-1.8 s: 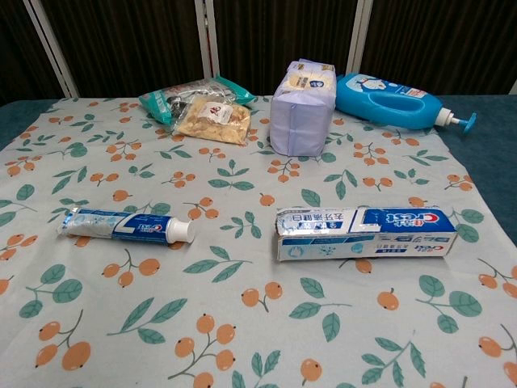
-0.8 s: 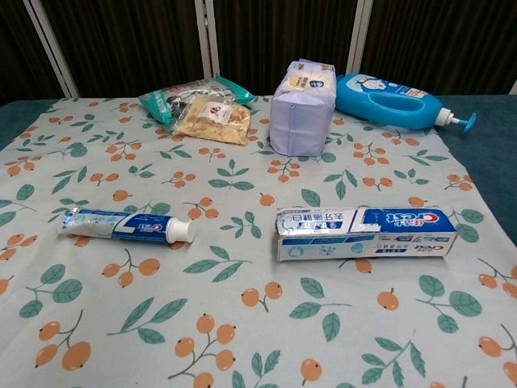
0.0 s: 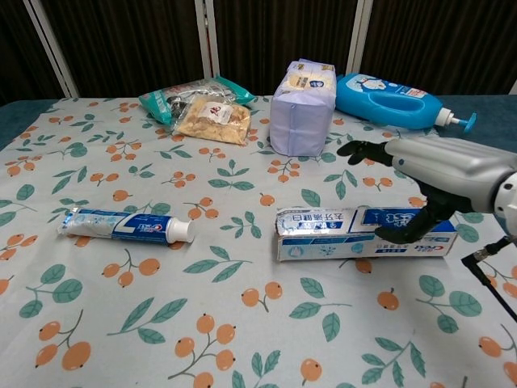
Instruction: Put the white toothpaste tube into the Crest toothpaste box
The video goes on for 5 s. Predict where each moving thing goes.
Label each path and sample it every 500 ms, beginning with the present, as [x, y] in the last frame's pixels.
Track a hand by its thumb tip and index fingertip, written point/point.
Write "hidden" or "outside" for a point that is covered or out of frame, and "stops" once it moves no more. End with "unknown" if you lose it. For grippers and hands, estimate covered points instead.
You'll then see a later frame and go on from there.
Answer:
white and blue toothpaste tube: [127, 226] [127, 226] [127, 226] [127, 226] [127, 226] [123, 230] [123, 201] [154, 90] [219, 16] [258, 20] [306, 19]
Crest toothpaste box: [365, 234] [366, 235] [370, 235] [400, 213] [432, 184] [433, 179] [443, 164] [453, 141] [456, 119] [456, 108] [456, 102]
left robot hand: outside outside outside [0, 176]/[11, 113] [55, 206]/[93, 147] [94, 233]/[115, 197] [111, 213]/[124, 186] [139, 101]/[149, 67] [194, 22]/[208, 0] [233, 24]/[250, 0] [281, 23]/[303, 0]
right robot hand: [376, 232]/[338, 153] [366, 249]/[334, 190] [360, 251]/[338, 204] [387, 225]/[370, 178] [422, 200]/[403, 148] [423, 194]/[405, 143] [435, 181]/[418, 129] [450, 160]/[437, 108] [458, 142]/[449, 88] [460, 132]/[452, 78] [461, 126]/[455, 72]

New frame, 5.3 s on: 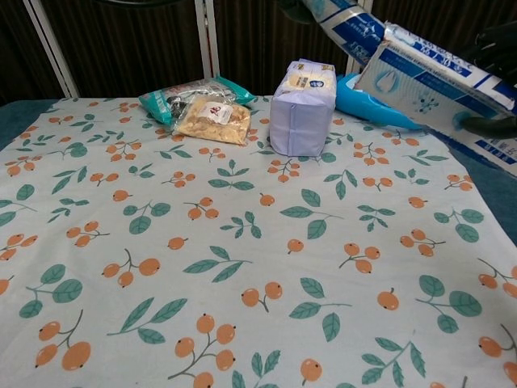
Crest toothpaste box: [456, 98] [470, 87] [487, 54] [495, 59] [464, 145] [440, 230] [439, 102] [454, 72] [453, 92] [454, 135] [460, 198]
right robot hand: [462, 124]/[457, 69] [464, 85]/[477, 39] [488, 24]/[509, 6] [495, 33]/[515, 6] [460, 154]/[473, 94] [427, 238]/[422, 179] [428, 108]/[462, 47] [461, 50]/[505, 10] [456, 77]/[499, 35] [445, 137]/[478, 77] [448, 205]/[455, 140]

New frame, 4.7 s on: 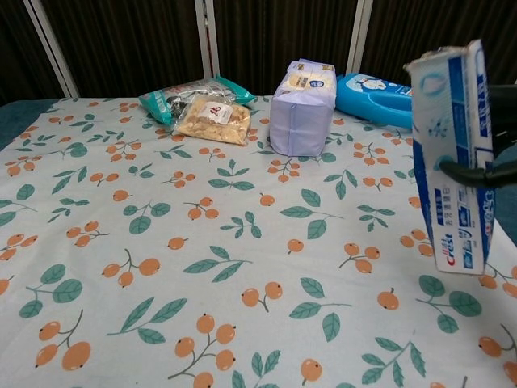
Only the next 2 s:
Crest toothpaste box: [453, 157] [464, 226] [442, 246] [437, 252] [434, 258]
right robot hand: [441, 166]/[469, 95] [453, 231]/[447, 170] [425, 255]/[400, 183] outside outside

